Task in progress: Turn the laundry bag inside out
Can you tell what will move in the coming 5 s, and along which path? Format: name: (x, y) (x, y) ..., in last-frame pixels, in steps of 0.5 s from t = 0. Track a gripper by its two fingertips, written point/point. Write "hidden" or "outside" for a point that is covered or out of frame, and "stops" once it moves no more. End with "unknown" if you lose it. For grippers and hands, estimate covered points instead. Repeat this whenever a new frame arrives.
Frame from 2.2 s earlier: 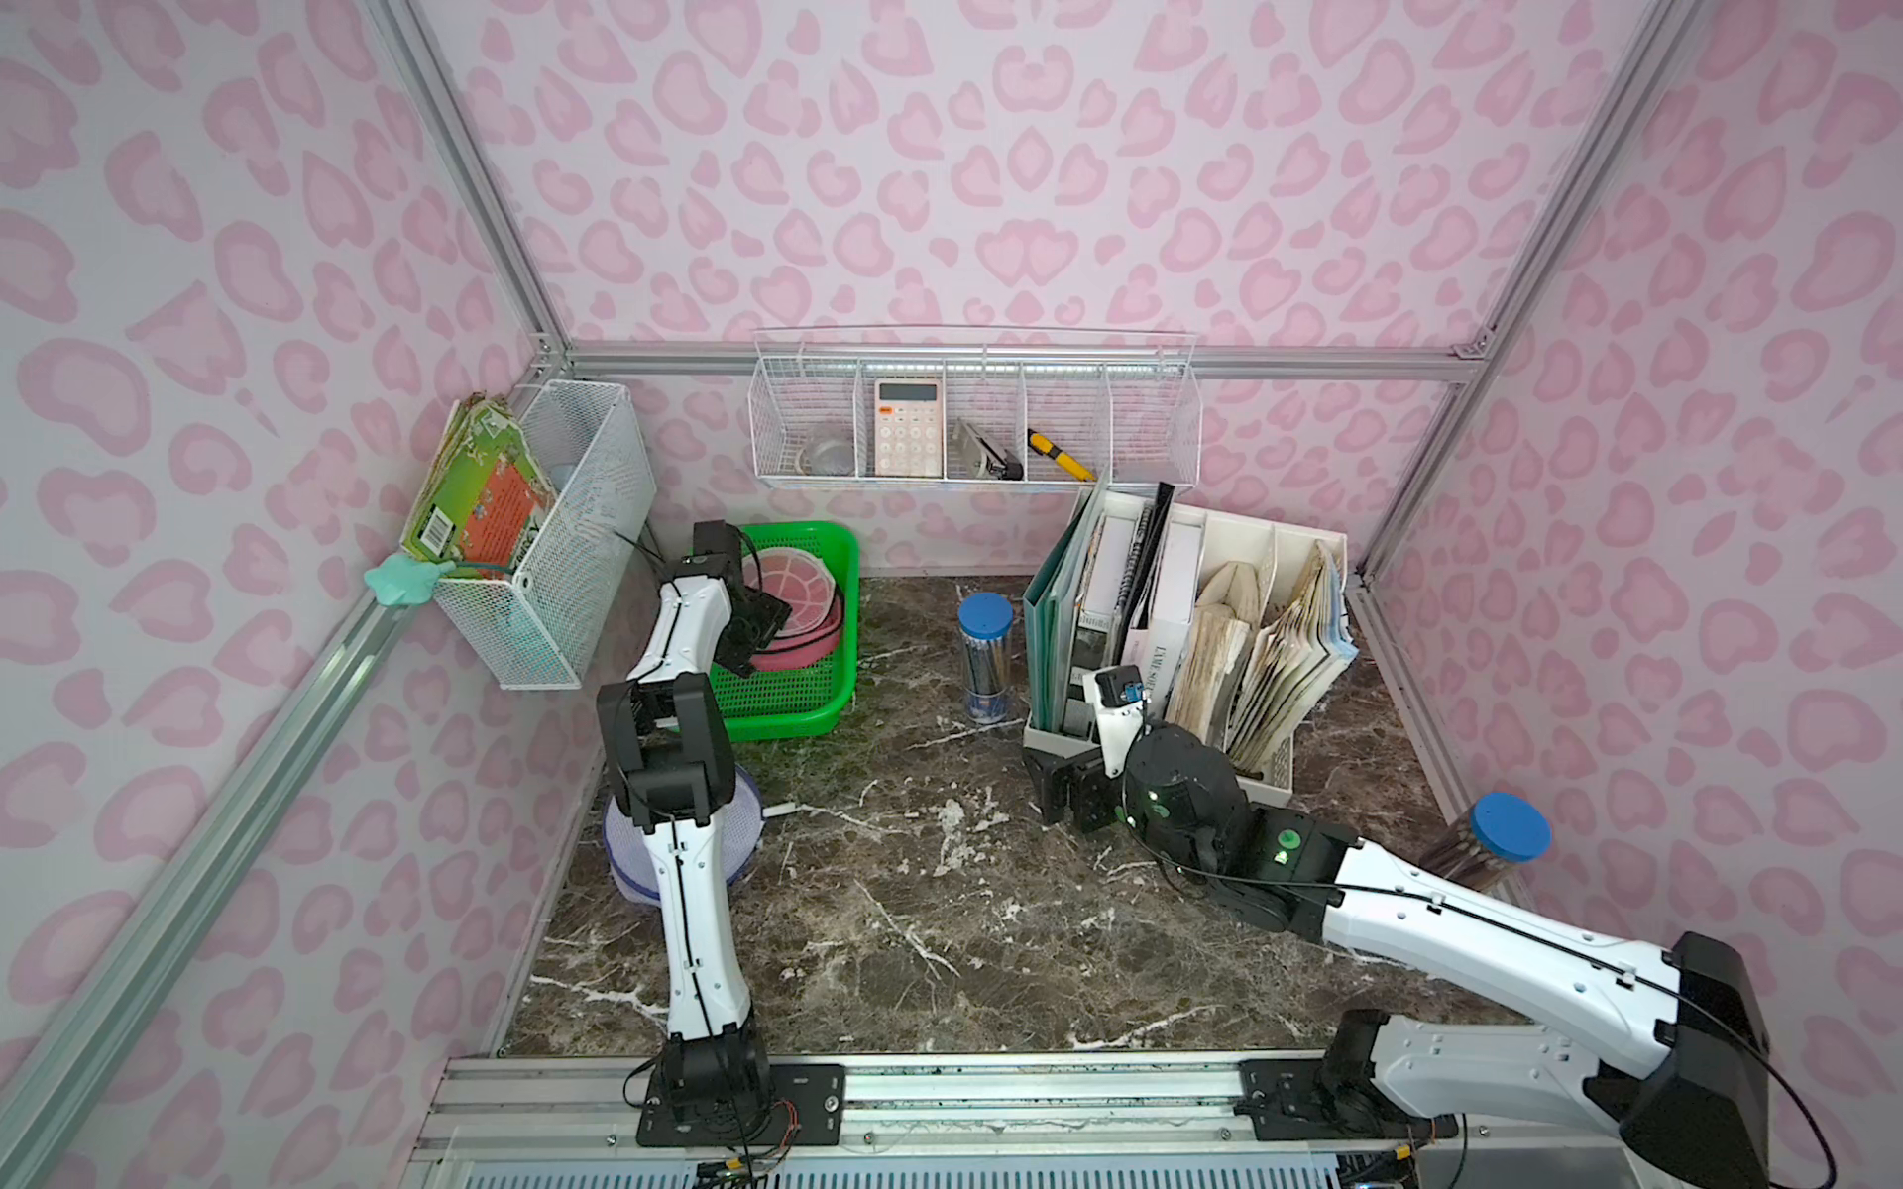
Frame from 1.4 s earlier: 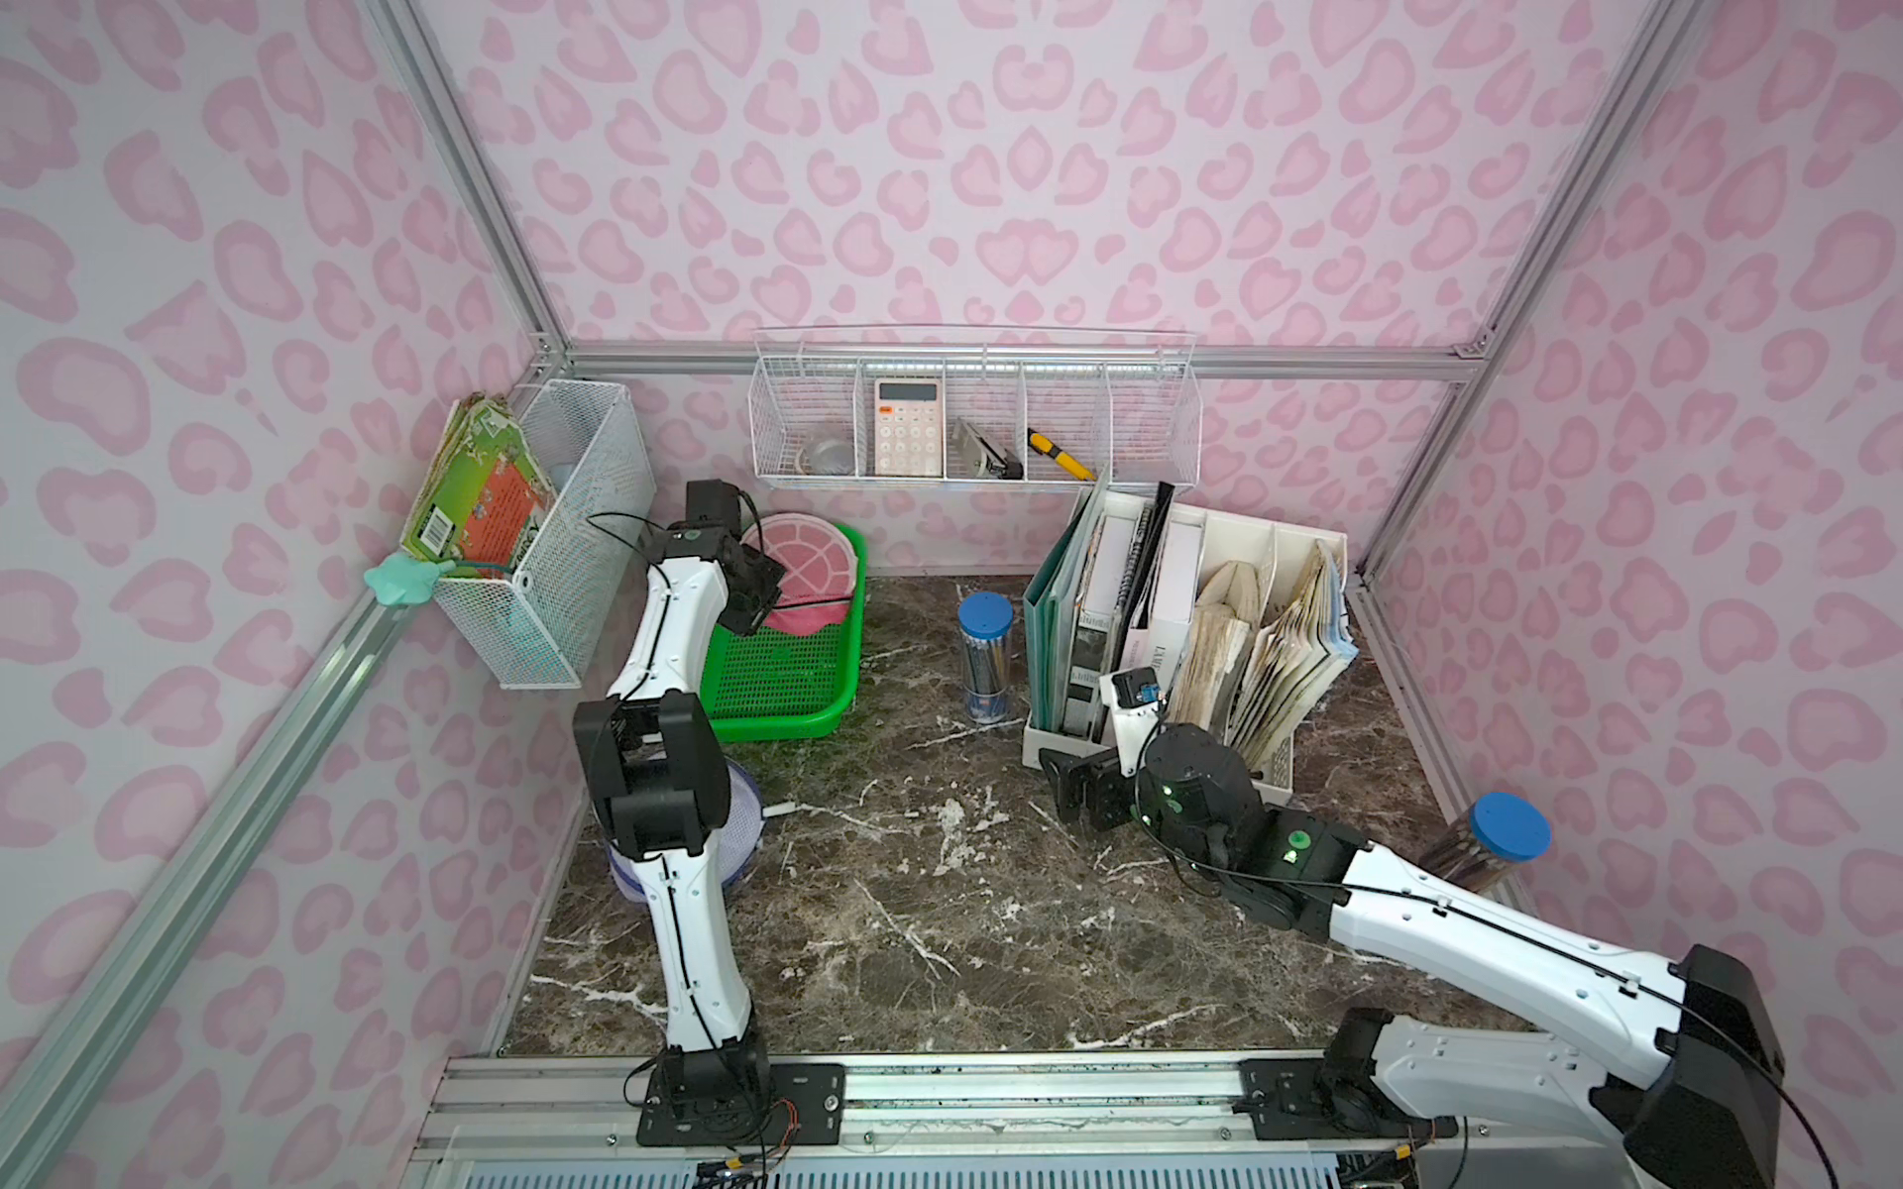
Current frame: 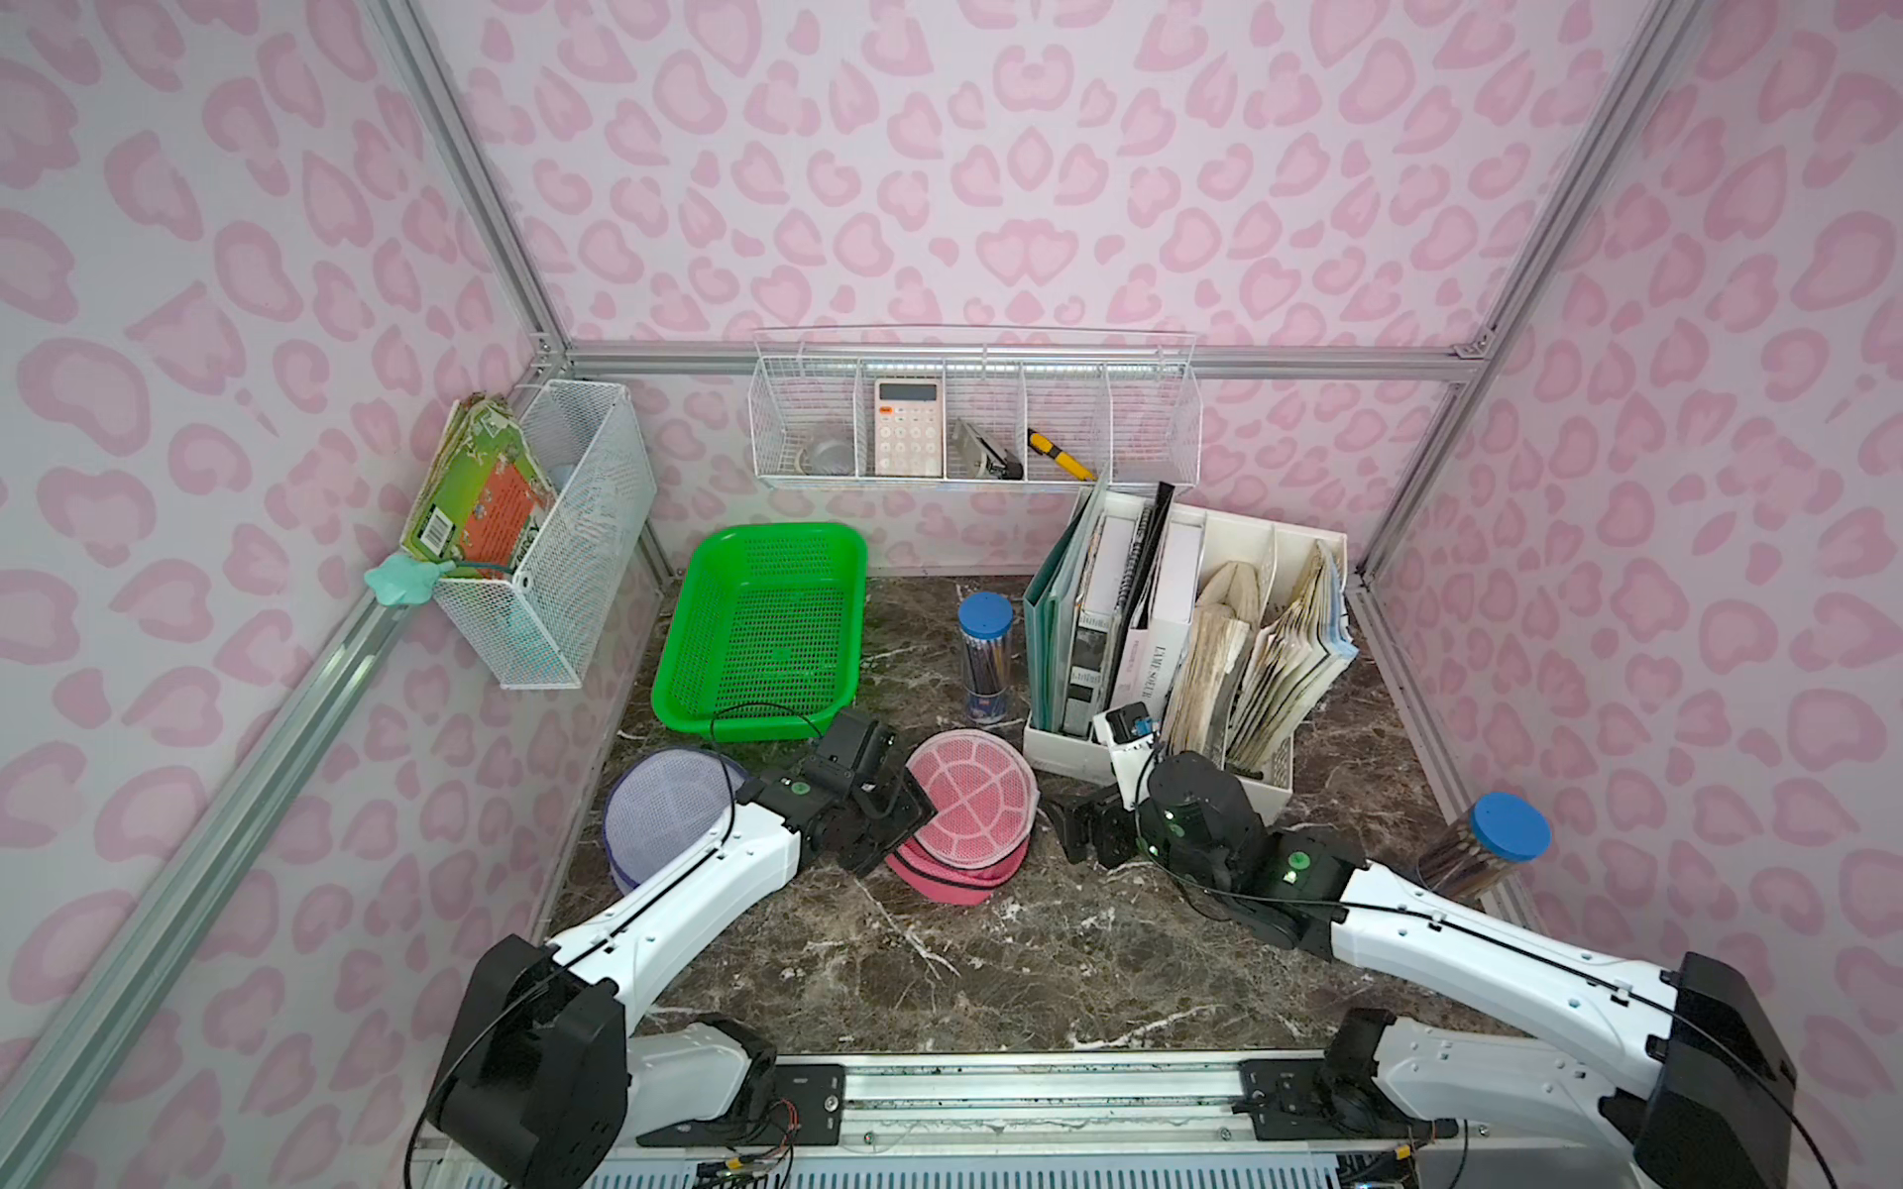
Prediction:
pink mesh laundry bag: (963, 814) (960, 814) (963, 811) (960, 823) (972, 828) (975, 829) (990, 835) (1012, 839) stops
robot's left gripper: (891, 844)/(931, 808) (883, 821)/(919, 807) (885, 799)/(923, 786) (894, 843)/(899, 840) (892, 826)/(926, 801) (835, 778)/(867, 755) (842, 790)/(874, 769) (907, 792)/(942, 787) (989, 832)/(1016, 845) (1031, 850)/(1059, 870) (1034, 858)/(1034, 858)
robot's right gripper: (1043, 799)/(1110, 768) (1036, 818)/(1102, 789) (1033, 841)/(1099, 811) (981, 875)/(1044, 836) (974, 913)/(1028, 869) (895, 907)/(925, 876) (1012, 933)/(1021, 920) (1043, 908)/(1097, 861) (1120, 869)/(1182, 868) (1138, 877)/(1198, 884) (1131, 885)/(1188, 892)

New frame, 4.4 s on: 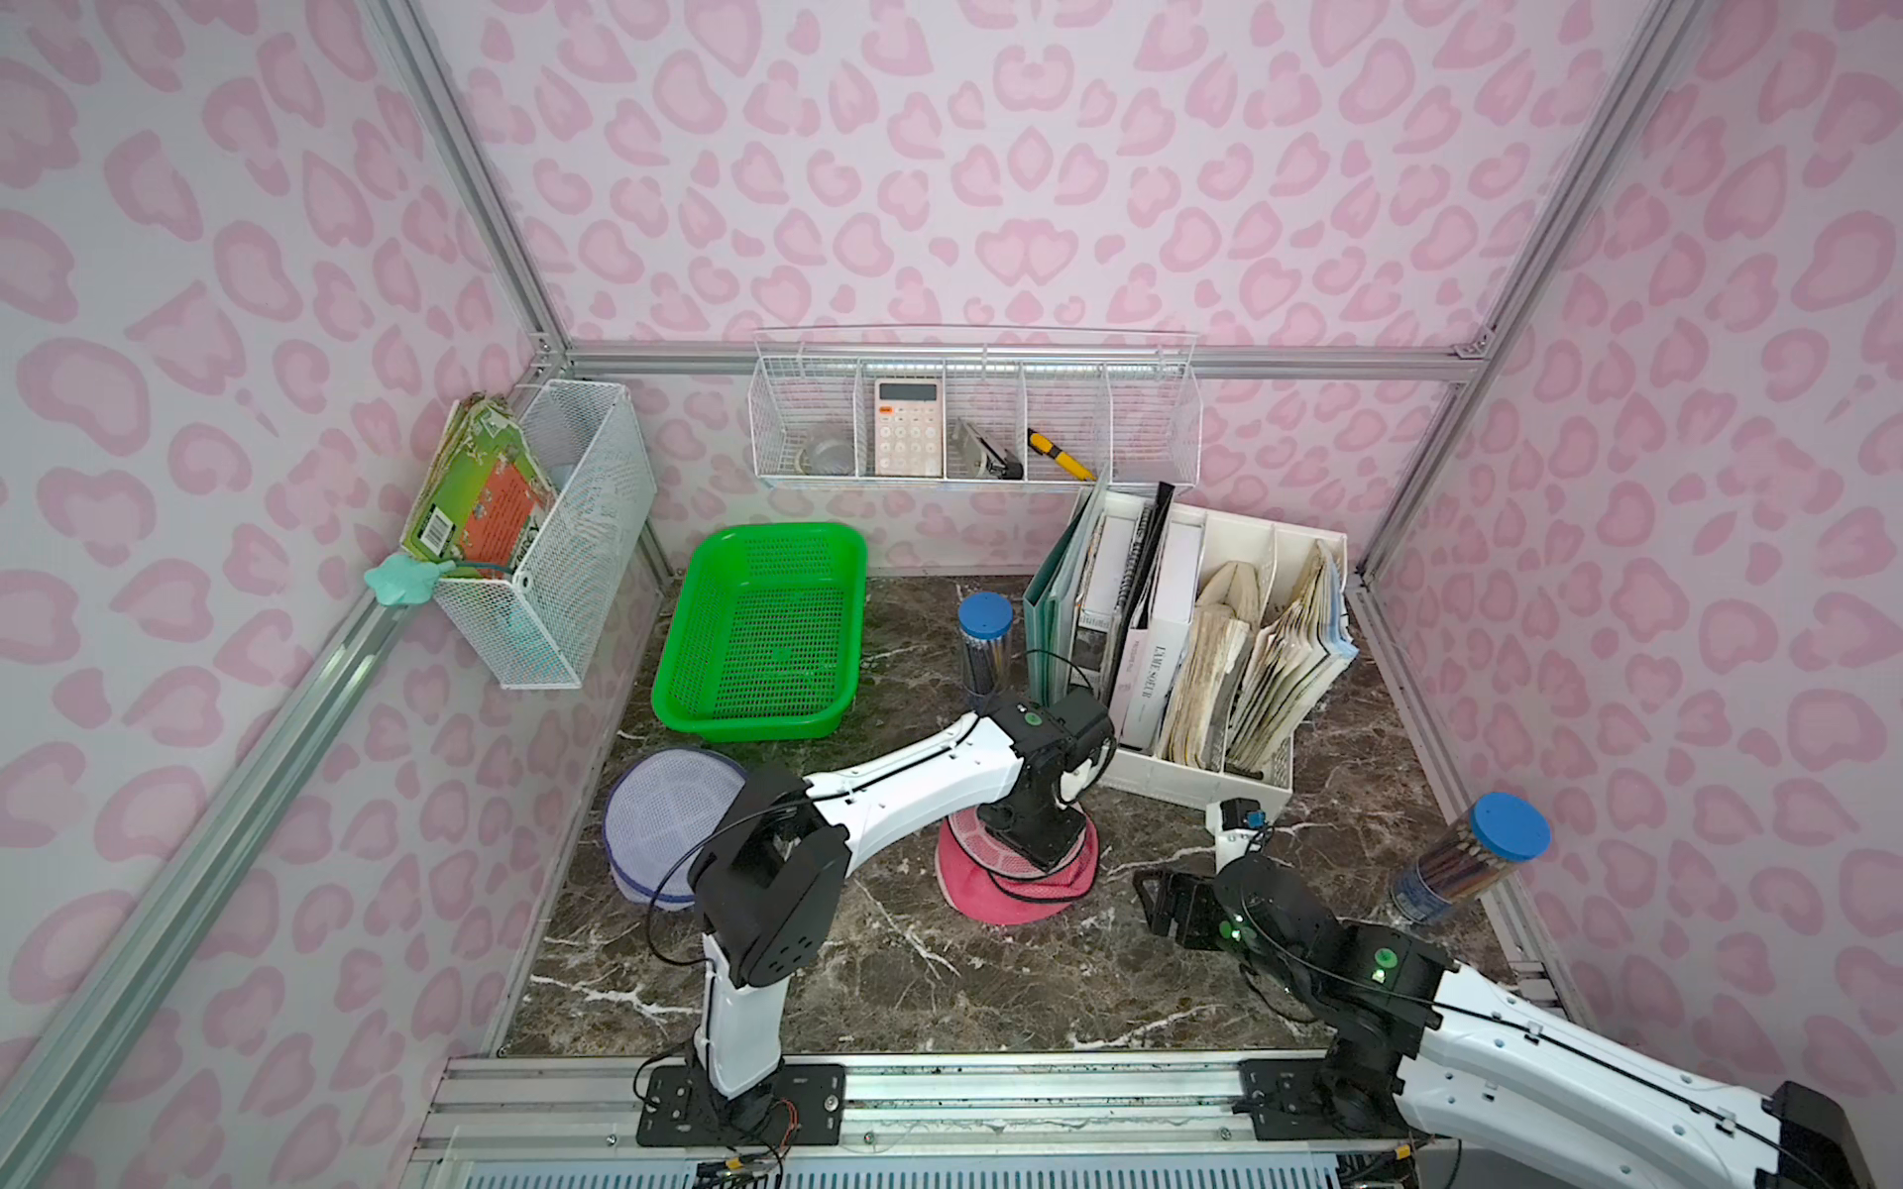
robot's left gripper: (1026, 846)/(1053, 865) (1028, 858)/(1041, 869) (1031, 826)/(1033, 828) (996, 785)/(998, 786) (943, 752)/(945, 751) (897, 803)/(939, 780) (878, 784)/(920, 767) (932, 815)/(969, 792) (994, 818)/(1030, 803) (1013, 834)/(1051, 822) (1005, 822)/(1041, 810)
robot's right gripper: (1136, 878)/(1196, 883) (1136, 883)/(1194, 891) (1100, 874)/(1155, 879) (1058, 845)/(1093, 852) (1088, 839)/(1090, 839) (1134, 826)/(1137, 826) (1102, 792)/(1104, 791) (1006, 798)/(1036, 793) (1037, 783)/(1075, 786) (1025, 776)/(1054, 785) (1030, 767)/(1051, 777)

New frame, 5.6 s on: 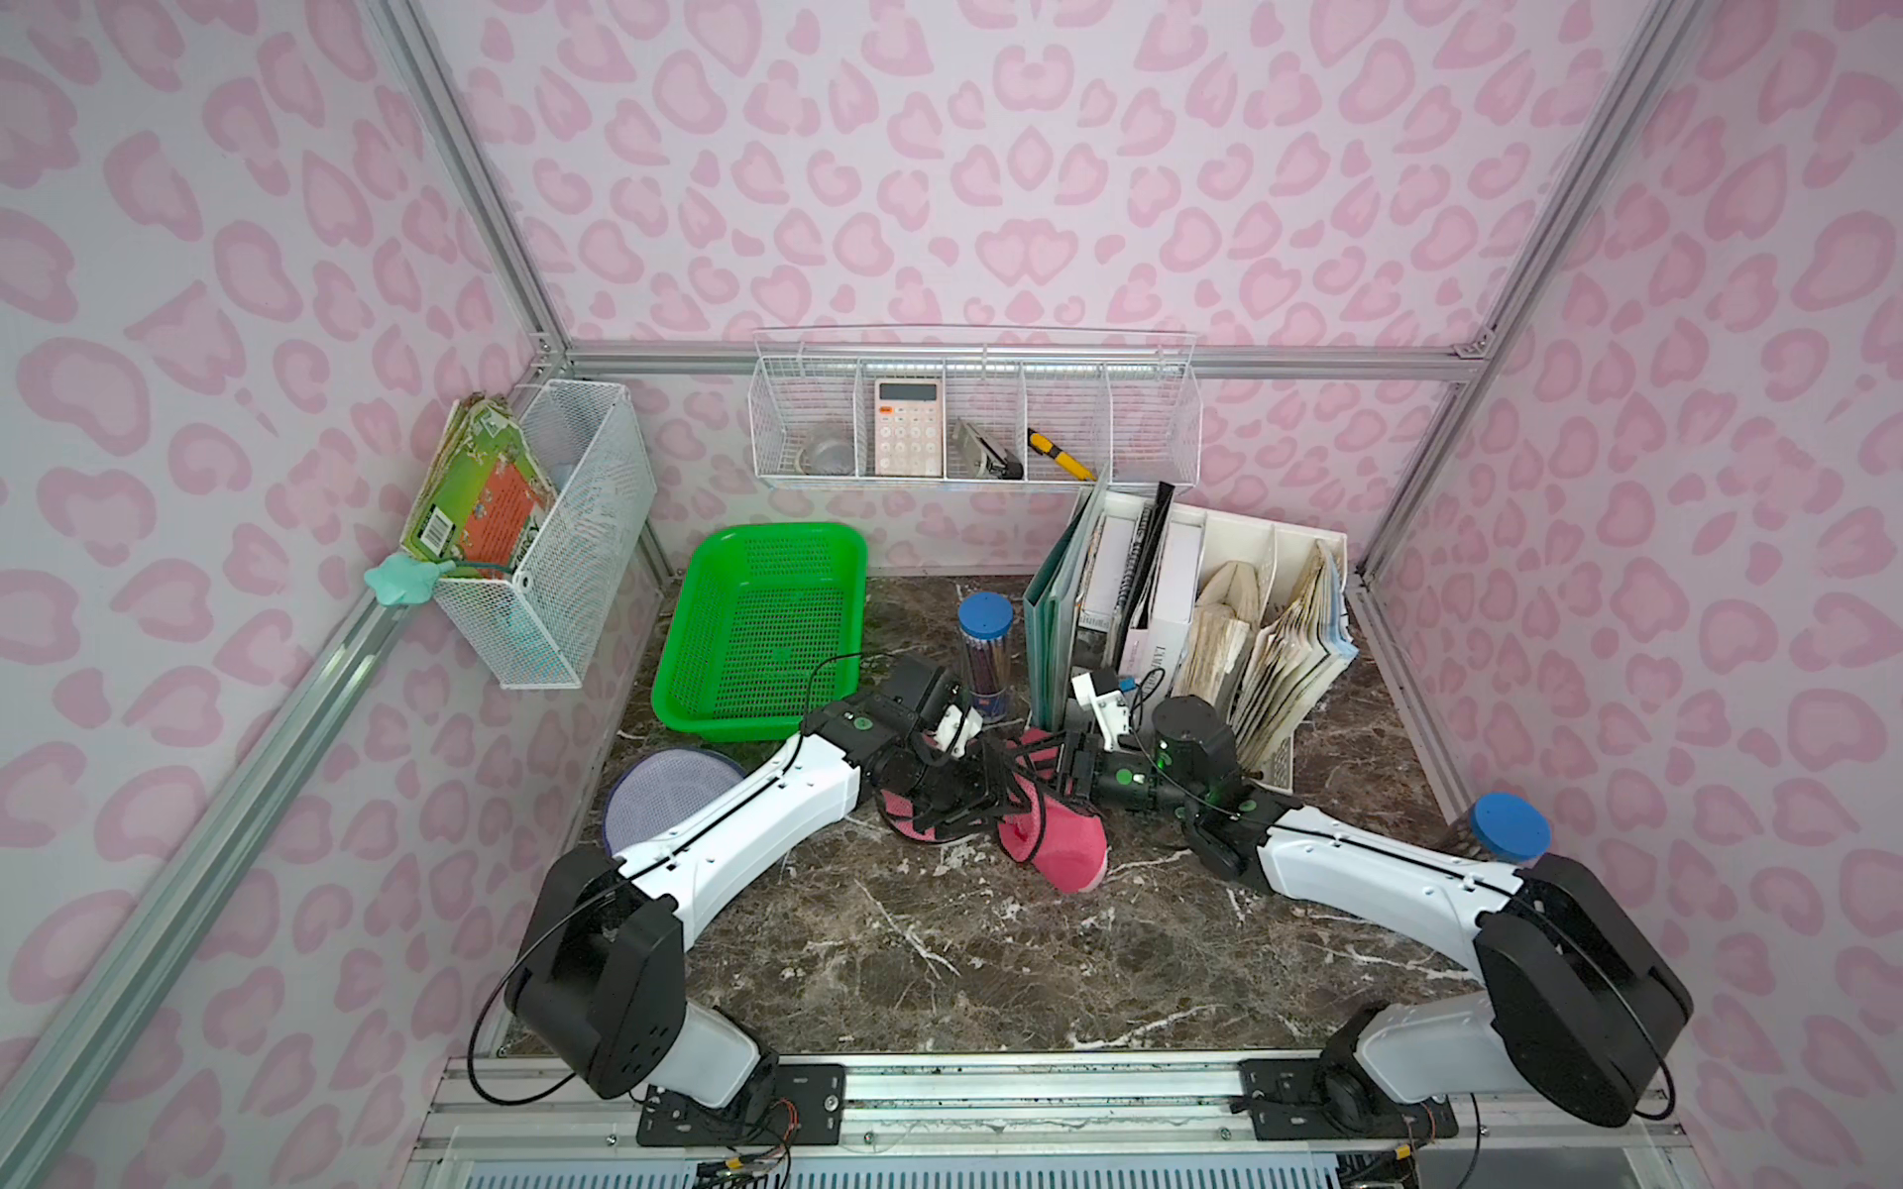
robot's left gripper: (998, 825)/(1032, 809) (1024, 817)/(1046, 802) (1036, 812)/(1052, 799) (1024, 821)/(1048, 799) (1044, 810)/(1059, 796) (1031, 800)/(1033, 799) (1021, 808)/(1023, 807) stops
robot's right gripper: (1002, 759)/(1019, 772) (1007, 755)/(1024, 769) (1011, 754)/(1028, 768) (1018, 758)/(1034, 772) (1015, 753)/(1029, 768) (1059, 751)/(1078, 764) (1089, 828)/(1100, 835) (1040, 825)/(1047, 832) (1004, 809)/(1006, 810) (1011, 801)/(1012, 801) (1054, 809)/(1067, 814)

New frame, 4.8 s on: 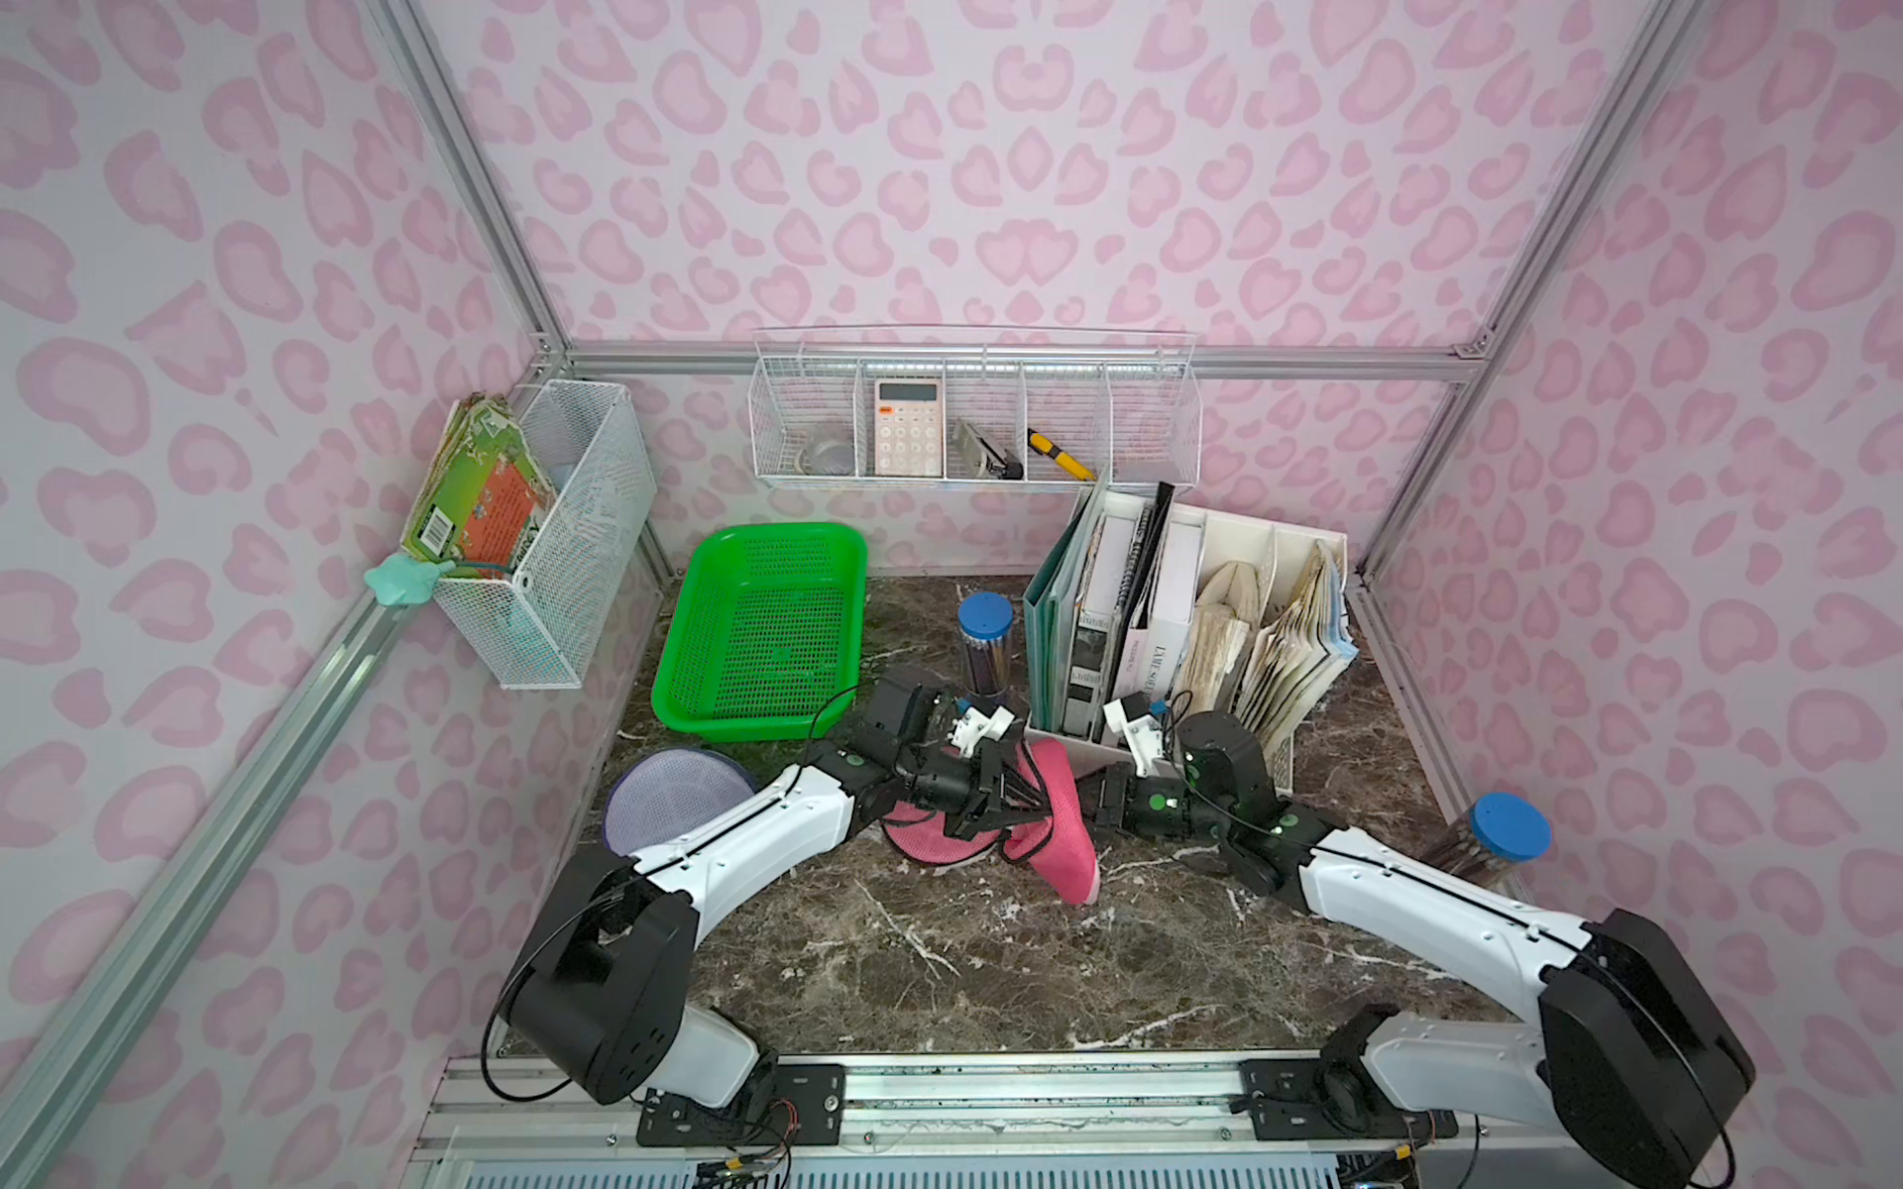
pink mesh laundry bag: (1011, 823) (1008, 825) (1004, 826) (1004, 824) (997, 807) (980, 794) (979, 809) (964, 823) (966, 835) (969, 850) (978, 847)
robot's left gripper: (1051, 811)/(1052, 809) (999, 829)/(1001, 828) (997, 829)/(999, 827) (996, 826)/(997, 825) (989, 826)/(990, 825) (997, 838)/(999, 837) (996, 860)/(998, 858) (995, 860)/(996, 858) (977, 856)/(978, 854) (978, 844)/(979, 843) (972, 862)/(974, 861)
robot's right gripper: (1050, 796)/(1052, 797) (1043, 818)/(1056, 824) (1026, 846)/(1037, 851) (1000, 847)/(1001, 847) (993, 828)/(994, 828) (997, 824)/(998, 824) (1020, 806)/(1024, 808) (947, 838)/(950, 840) (960, 847)/(965, 849) (948, 886)/(952, 887) (980, 851)/(995, 852)

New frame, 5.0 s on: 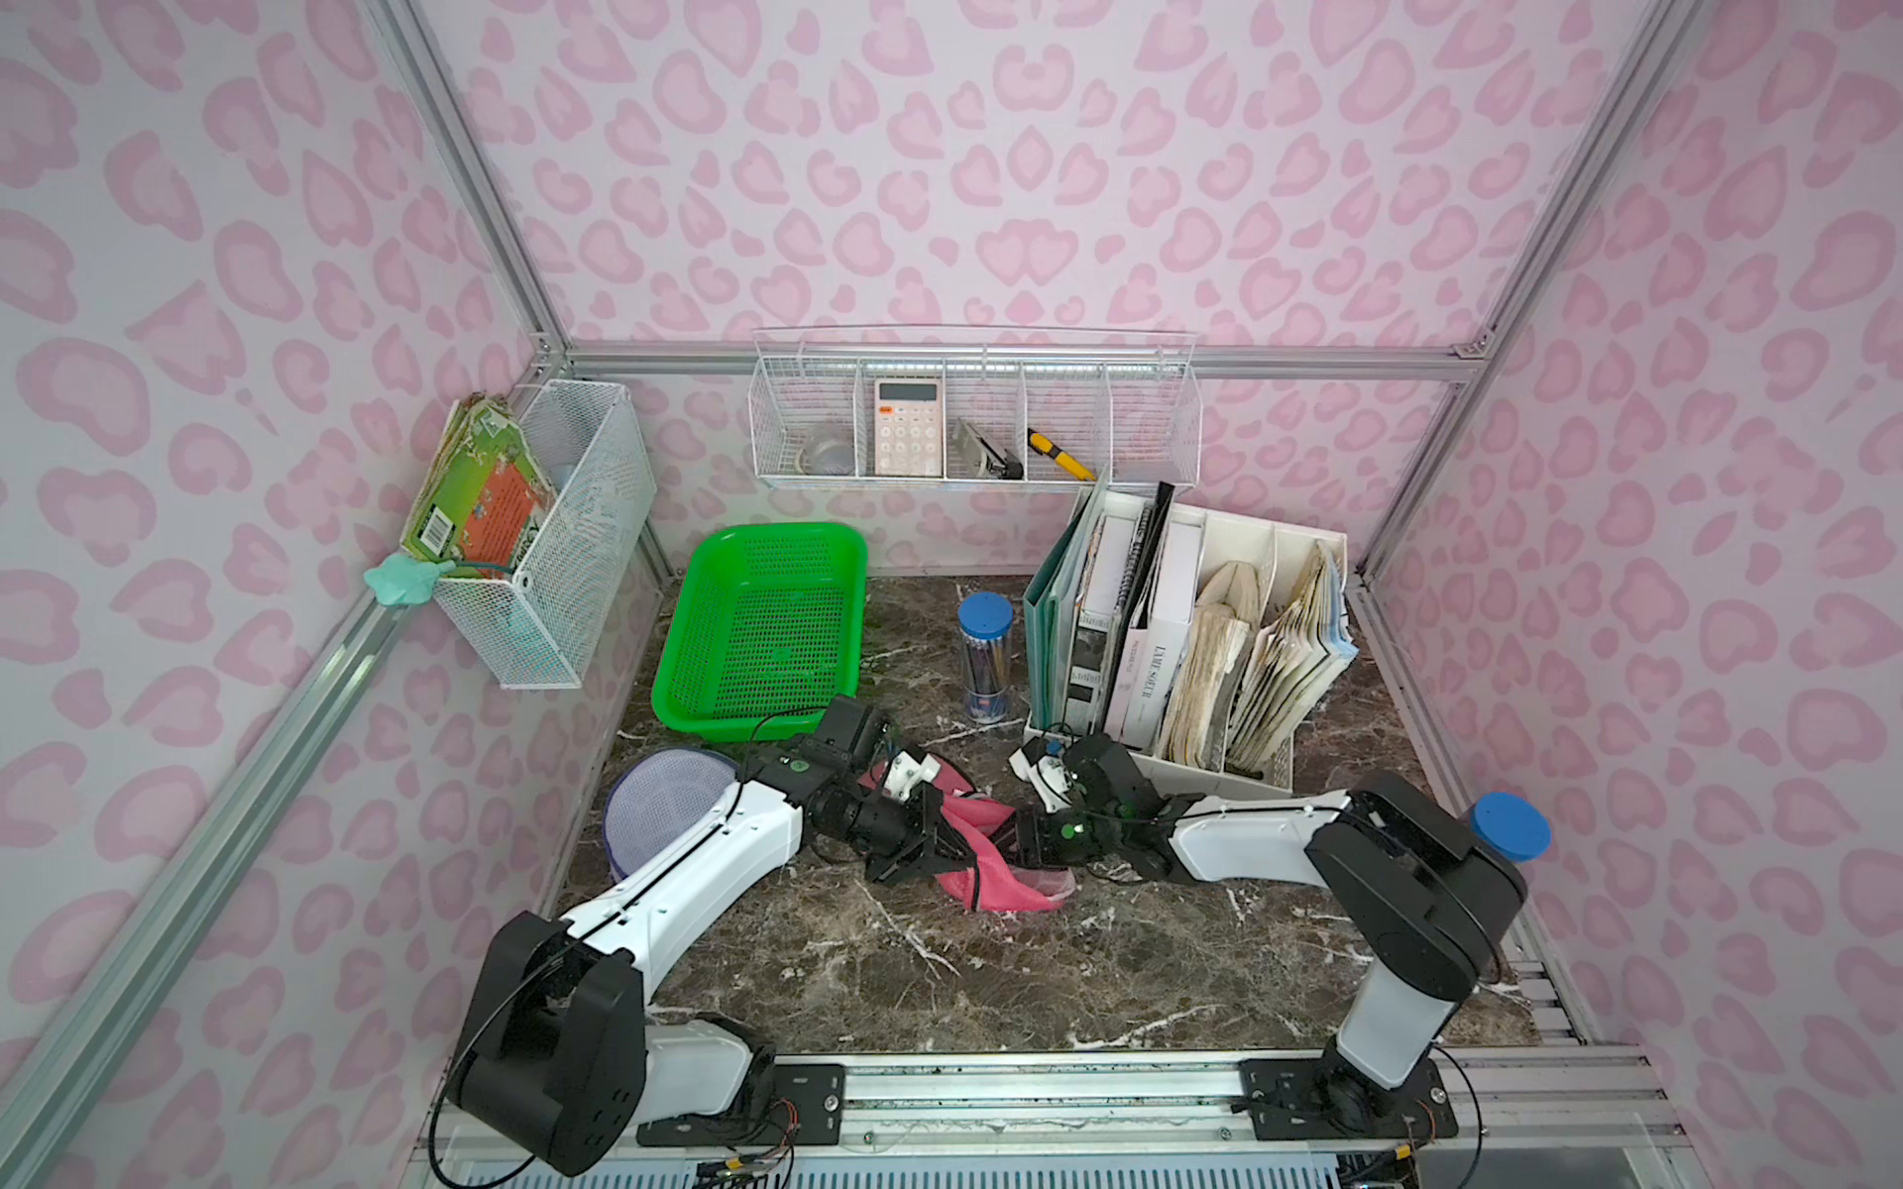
robot's left gripper: (972, 862)/(974, 861) (952, 882)/(988, 854) (901, 899)/(954, 858) (825, 919)/(872, 868) (846, 931)/(884, 884) (901, 910)/(922, 881) (938, 885)/(955, 859) (969, 870)/(980, 853) (965, 845)/(967, 842) (960, 846)/(962, 843) (974, 872)/(978, 869)
robot's right gripper: (980, 851)/(995, 852) (1009, 841)/(1041, 838) (970, 849)/(1007, 832) (932, 890)/(961, 866) (943, 884)/(945, 882) (958, 848)/(960, 847) (964, 839)/(966, 838) (965, 830)/(967, 829) (1036, 803)/(1038, 803) (1107, 822)/(1115, 823) (1029, 779)/(1063, 767)

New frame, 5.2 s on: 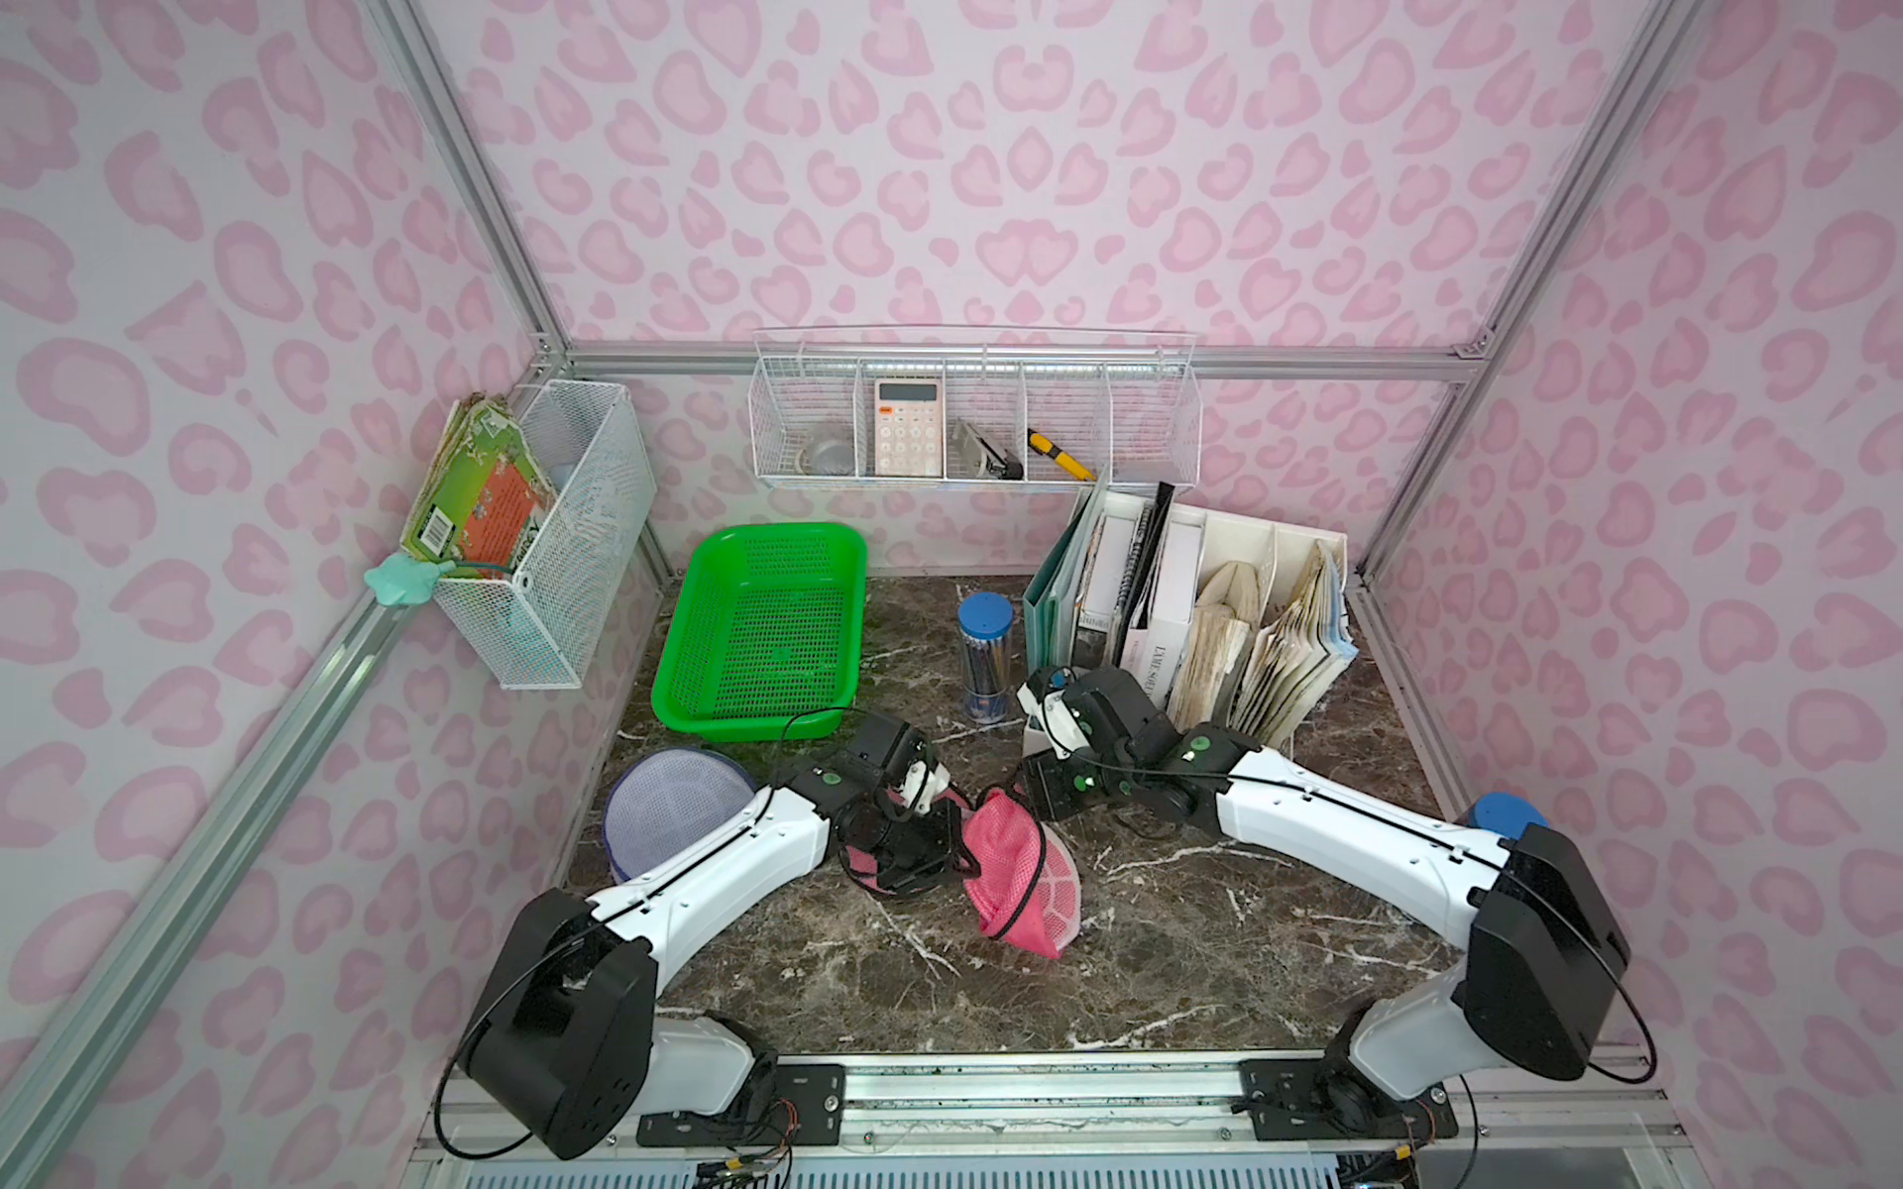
pink mesh laundry bag: (990, 868) (996, 874) (993, 843) (976, 805) (978, 787) (969, 788) (951, 800) (981, 798) (1023, 788) (1047, 804) (1008, 847)
robot's left gripper: (976, 875)/(980, 873) (978, 877)/(982, 876) (958, 854)/(962, 853) (940, 822)/(944, 819) (946, 809)/(949, 807) (938, 799)/(942, 795) (927, 801)/(930, 798) (945, 808)/(948, 805) (951, 806)/(954, 803) (996, 803)/(999, 800) (933, 877)/(936, 874)
robot's right gripper: (1006, 789)/(1036, 777) (1003, 796)/(1004, 796) (1059, 810)/(1061, 810) (1007, 814)/(1038, 806) (976, 855)/(999, 849) (991, 844)/(993, 843) (1063, 824)/(1065, 824) (1103, 766)/(1106, 766) (1146, 799)/(1199, 795) (1200, 794)/(1256, 800) (1104, 835)/(1152, 831)

